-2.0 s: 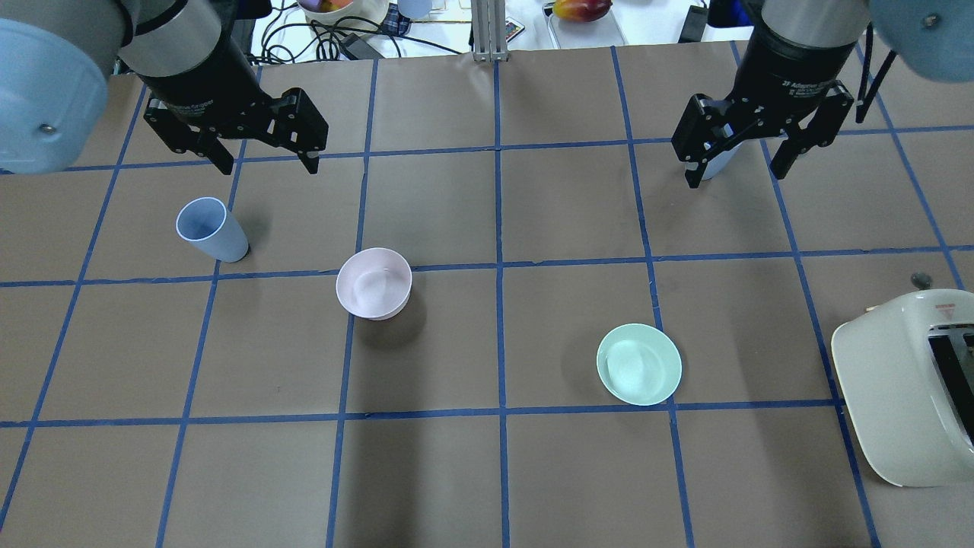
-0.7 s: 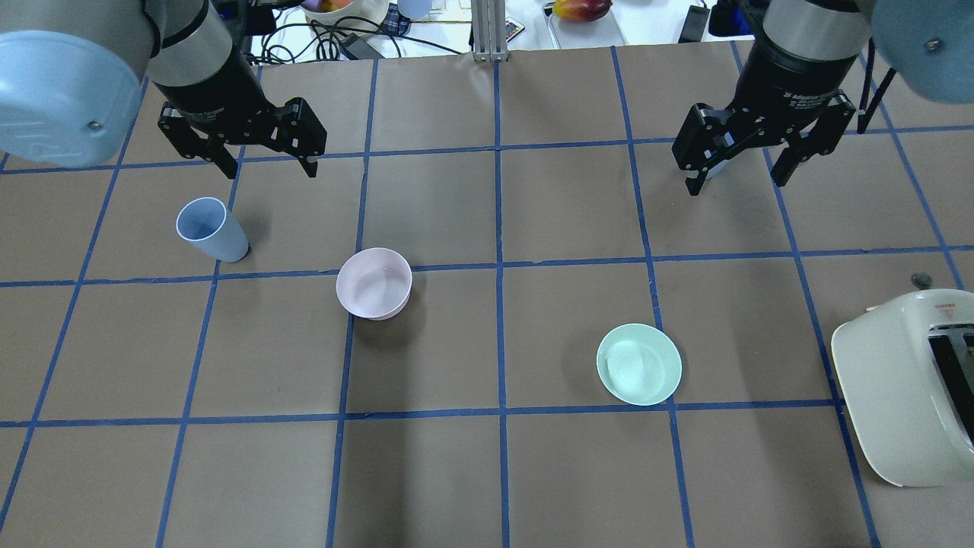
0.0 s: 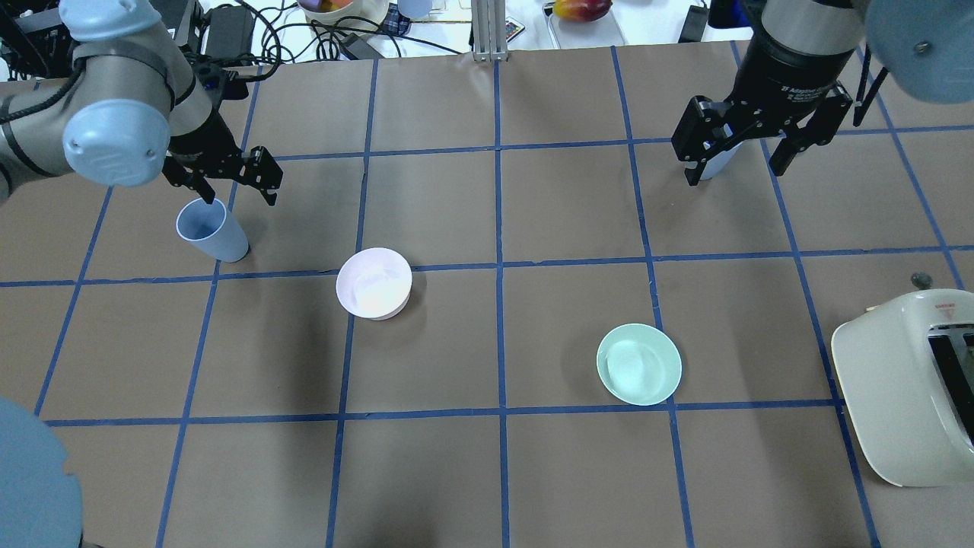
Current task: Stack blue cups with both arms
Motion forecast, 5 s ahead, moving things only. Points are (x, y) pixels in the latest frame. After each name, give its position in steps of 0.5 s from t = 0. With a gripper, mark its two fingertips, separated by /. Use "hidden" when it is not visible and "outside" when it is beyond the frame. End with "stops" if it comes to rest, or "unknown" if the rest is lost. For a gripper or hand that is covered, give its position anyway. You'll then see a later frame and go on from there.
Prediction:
blue cup: (213, 230) (213, 230) (213, 227) (214, 213) (259, 184) (337, 172) (422, 164) (489, 162) (503, 171) stops
blue cup: (714, 145) (714, 145) (714, 145) (714, 145) (714, 145) (714, 145) (714, 145) (716, 147) (726, 137) (744, 115) (676, 107)
robot's left gripper: (214, 197)/(271, 198) (206, 215)/(261, 217) (222, 216)/(245, 218) (231, 199)/(233, 199) (293, 157)/(295, 157) (411, 137)/(413, 137) (486, 138)/(488, 137) (512, 146)/(514, 145) (504, 161)/(524, 156) (478, 151)/(528, 136) (387, 108)/(451, 93)
robot's right gripper: (692, 180)/(769, 172) (688, 127)/(759, 120) (707, 80)/(773, 72) (721, 85)/(781, 75) (729, 104)/(782, 92) (719, 129)/(769, 119) (720, 143)/(760, 135) (738, 145)/(740, 144) (748, 132)/(751, 131) (768, 111)/(771, 111) (703, 107)/(706, 107)

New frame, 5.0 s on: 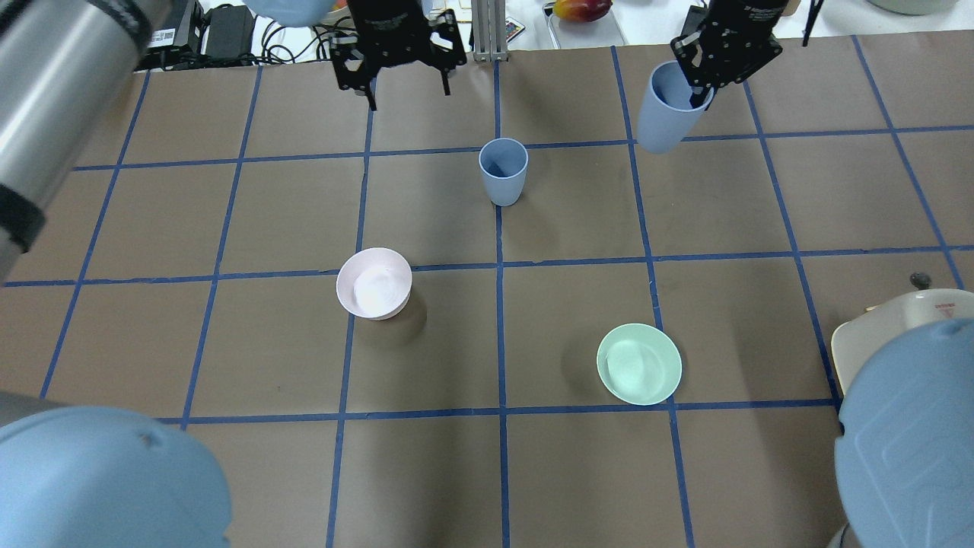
blue cup: (671, 107) (578, 109) (522, 122) (515, 121) (510, 122) (507, 129) (503, 135) (501, 144) (500, 152) stops
robot's left gripper: (377, 105)/(443, 90) (272, 115)/(351, 101) (259, 165)/(336, 159) (241, 149)/(316, 149) stops
robot's right gripper: (697, 106)/(700, 106) (598, 111)/(601, 111) (550, 125)/(552, 125) (539, 121)/(542, 121) (537, 127)/(540, 127) (535, 133)/(537, 134) (529, 136)/(531, 136) (530, 138)/(533, 138) (519, 135)/(540, 138) (519, 112)/(576, 118) (612, 103)/(679, 103)

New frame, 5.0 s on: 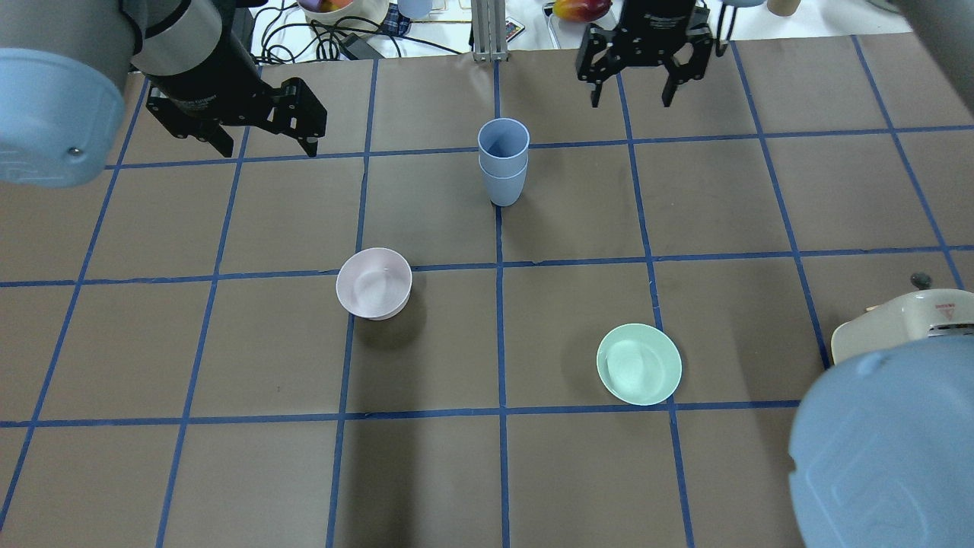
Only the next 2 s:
robot's right gripper: (619, 104)/(685, 103) (665, 149)/(738, 147) (676, 190)/(753, 187) (682, 191)/(762, 188) (669, 193)/(749, 188)

